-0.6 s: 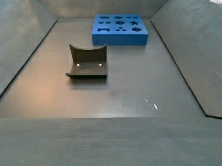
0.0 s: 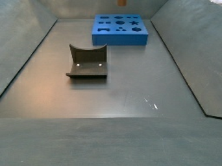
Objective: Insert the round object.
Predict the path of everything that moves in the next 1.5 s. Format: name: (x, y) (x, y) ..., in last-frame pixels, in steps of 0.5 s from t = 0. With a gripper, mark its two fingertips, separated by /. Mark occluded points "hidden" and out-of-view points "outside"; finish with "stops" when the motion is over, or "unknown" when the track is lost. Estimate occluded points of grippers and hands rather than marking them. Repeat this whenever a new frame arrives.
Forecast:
brown cylindrical peg: (122, 2) (121, 7) (121, 14) (120, 21)
robot gripper: outside (115, 4)/(127, 4) (115, 9)/(127, 9) (115, 18)/(126, 18)

